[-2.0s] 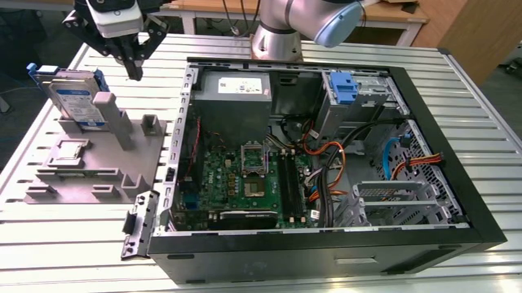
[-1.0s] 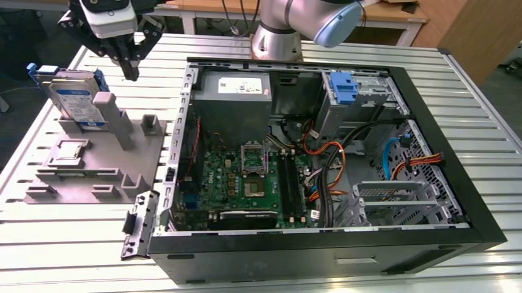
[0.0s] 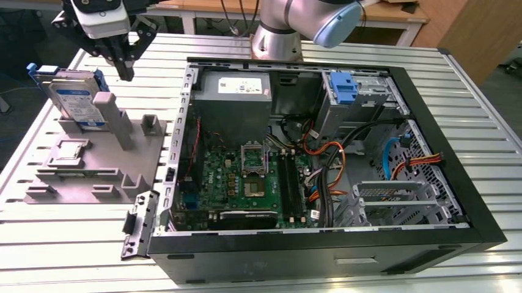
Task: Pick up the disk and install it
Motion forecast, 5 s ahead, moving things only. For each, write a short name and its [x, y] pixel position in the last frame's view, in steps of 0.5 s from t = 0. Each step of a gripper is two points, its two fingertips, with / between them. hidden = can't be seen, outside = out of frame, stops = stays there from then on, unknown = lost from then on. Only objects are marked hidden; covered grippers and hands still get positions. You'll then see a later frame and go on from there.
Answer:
gripper: [129, 78]/[129, 78] [127, 78]/[126, 78] [124, 78]/[124, 78] [121, 79]/[121, 79] [118, 79]/[118, 79] [115, 79]/[115, 79] [112, 79]/[111, 79] [108, 79]/[108, 79] [103, 78]/[103, 78] [100, 76]/[100, 76] [94, 75]/[94, 75]

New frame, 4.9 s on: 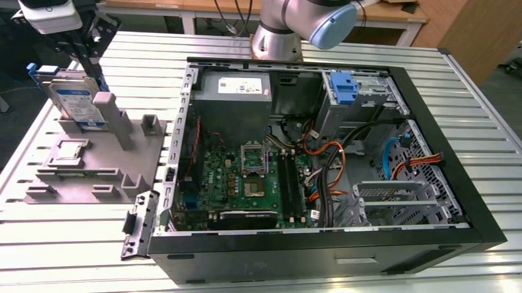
gripper: [96, 75]/[95, 75] [91, 75]/[91, 75] [91, 75]/[91, 75] [90, 75]/[90, 75] [87, 75]/[87, 75] [86, 74]/[85, 74] [86, 74]/[85, 74] [85, 74]/[84, 74] [81, 74]/[81, 74] stops

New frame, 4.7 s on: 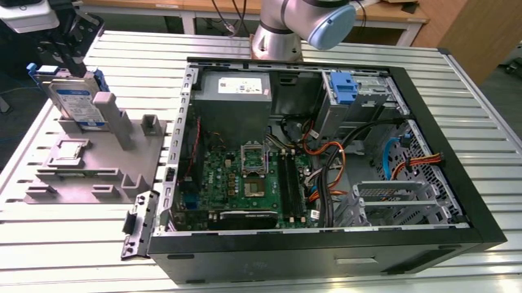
gripper: [80, 74]/[80, 74] [78, 74]/[78, 74] [75, 74]/[75, 74] [73, 74]/[73, 74] [70, 72]/[70, 72] [67, 71]/[66, 71] [62, 71]/[62, 71] [61, 71]/[61, 71] [61, 71]/[61, 71] [61, 71]/[61, 71] [57, 70]/[57, 70]

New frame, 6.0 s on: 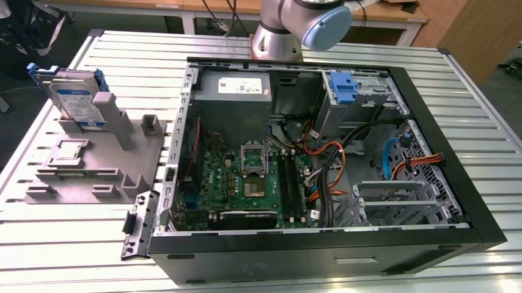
gripper: [47, 67]/[46, 67] [42, 65]/[42, 65] [39, 64]/[38, 64] [35, 61]/[35, 61] stops

